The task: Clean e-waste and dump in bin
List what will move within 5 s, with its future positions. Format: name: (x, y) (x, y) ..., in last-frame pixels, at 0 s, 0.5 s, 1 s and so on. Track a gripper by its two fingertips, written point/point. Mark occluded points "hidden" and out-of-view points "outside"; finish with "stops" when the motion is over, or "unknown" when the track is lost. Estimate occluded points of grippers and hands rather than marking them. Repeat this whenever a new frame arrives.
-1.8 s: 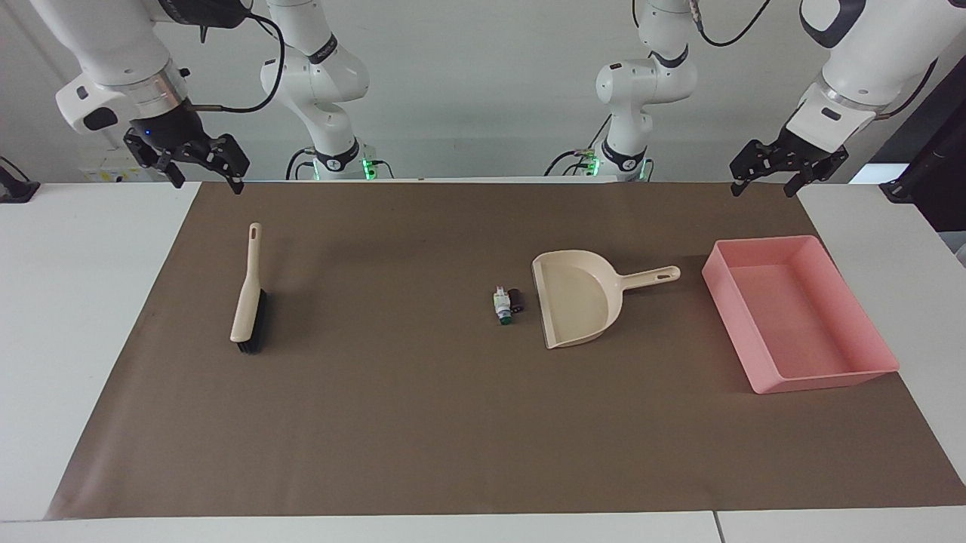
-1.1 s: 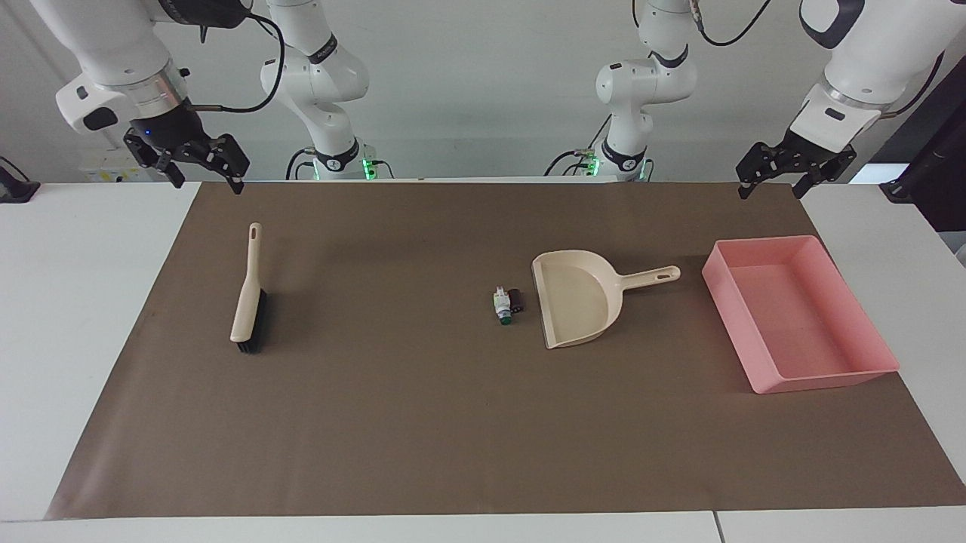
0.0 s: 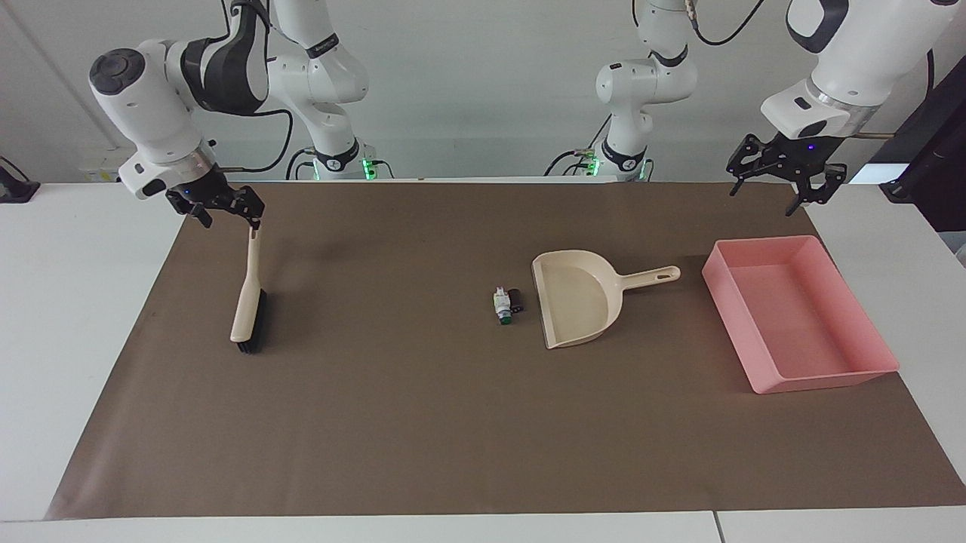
beige hand brush: (249, 296) (249, 296) (249, 296) (247, 296) (251, 296) (297, 292) (382, 285) (439, 287) (481, 288) (523, 275) (548, 265)
white and green push-button switch: (503, 306) (503, 306) (503, 306) (503, 306) (503, 306) (503, 306) (503, 306) (503, 306) (503, 305) (549, 290) (573, 287)
small black electronic component: (515, 300) (515, 300) (515, 300) (515, 300) (515, 300) (515, 300) (515, 300) (515, 300) (515, 300) (570, 292) (596, 292)
robot's left gripper: (738, 191)/(791, 209) (687, 206)/(721, 239) (653, 241)/(677, 273) (643, 253)/(660, 284) (630, 264)/(644, 295) (628, 277)/(636, 293) (632, 281)/(637, 292) (637, 280)/(642, 291) (634, 278)/(638, 289) stops
robot's right gripper: (209, 225)/(254, 227) (228, 251)/(268, 253) (233, 255)/(272, 255) (240, 256)/(267, 256) (251, 258)/(262, 257) (297, 248)/(309, 248) (377, 240)/(389, 239) (427, 243)/(438, 242) (461, 246)/(472, 245) (503, 234)/(513, 232) (530, 225)/(540, 221)

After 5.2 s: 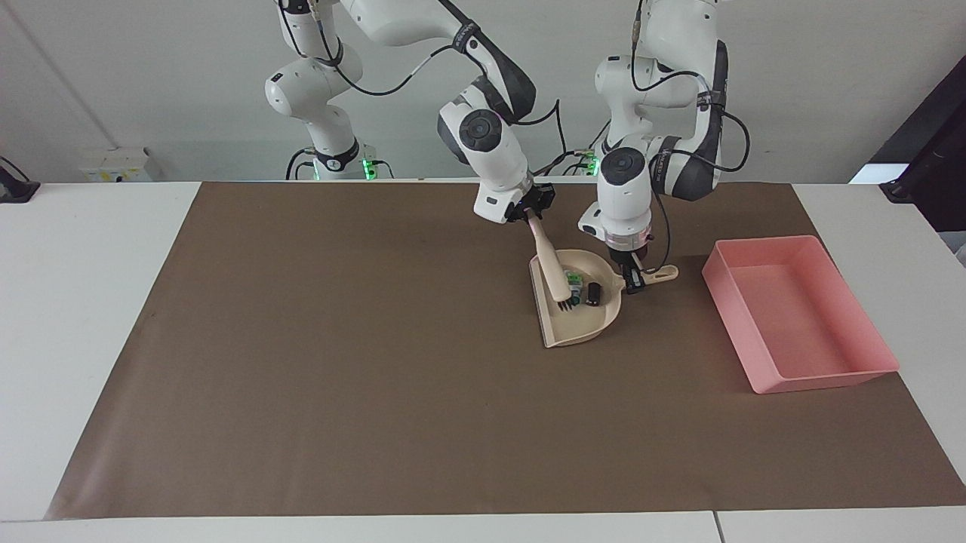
beige hand brush: (551, 264) (449, 270) (320, 289) (261, 295) (256, 295) (262, 294) stops
beige dustpan: (586, 294) (612, 290) (677, 272) (749, 269) (817, 271) (851, 269) (860, 275) (870, 280) (873, 266) (788, 270) (676, 271)
white and green push-button switch: (574, 288) (599, 283) (662, 265) (735, 261) (805, 262) (837, 260) (832, 267) hidden hidden hidden hidden
small black electronic component: (595, 294) (627, 292) (688, 278) (761, 274) (831, 272) (861, 269) (834, 280) (755, 306) (747, 302) hidden (747, 302)
robot's left gripper: (628, 281)/(633, 292) (629, 283)/(633, 294) (710, 262)/(715, 275) (797, 258)/(806, 270) (874, 253)/(884, 265) (921, 244)/(929, 257) (924, 246)/(932, 260) (938, 236)/(948, 249) (941, 211)/(953, 224) (855, 232)/(865, 244) (728, 254)/(733, 267)
robot's right gripper: (528, 222)/(539, 218) (435, 221)/(447, 221) (308, 246)/(320, 246) (253, 251)/(265, 251) (259, 255)/(270, 255) (264, 255)/(275, 255) (246, 255)/(281, 254) (183, 239)/(232, 241) (155, 177)/(204, 189) (161, 188)/(210, 200) (174, 186)/(224, 197)

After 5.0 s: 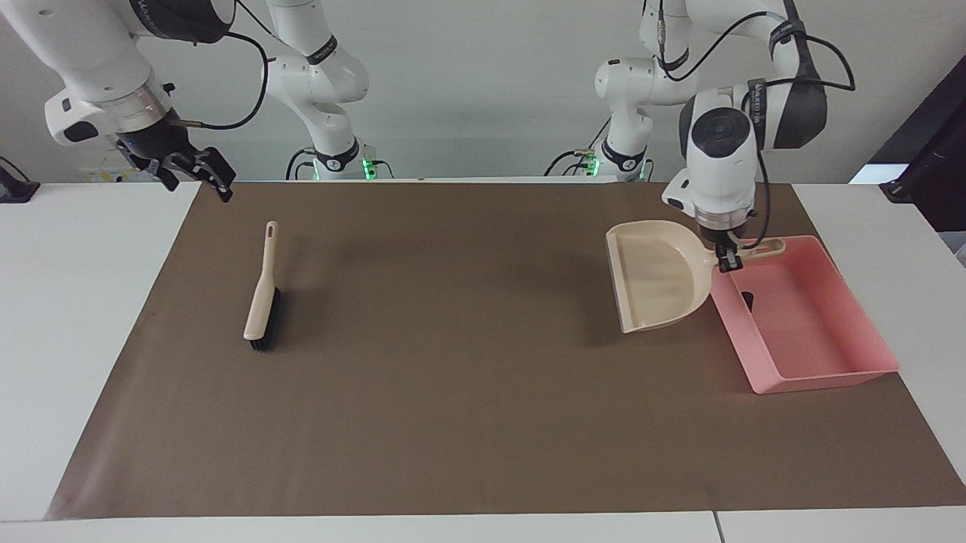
beige dustpan: (670, 271) (599, 285) (582, 294) stops
robot's left gripper: (722, 255)/(727, 268) (640, 278)/(642, 289) (624, 289)/(626, 301) (638, 264)/(650, 292) (674, 251)/(714, 271) (705, 259)/(754, 264) (728, 225)/(777, 223) (731, 191)/(781, 189) (739, 200)/(789, 200) stops
robot's right gripper: (174, 186)/(224, 197) (175, 186)/(227, 195) (196, 188)/(249, 196) stops

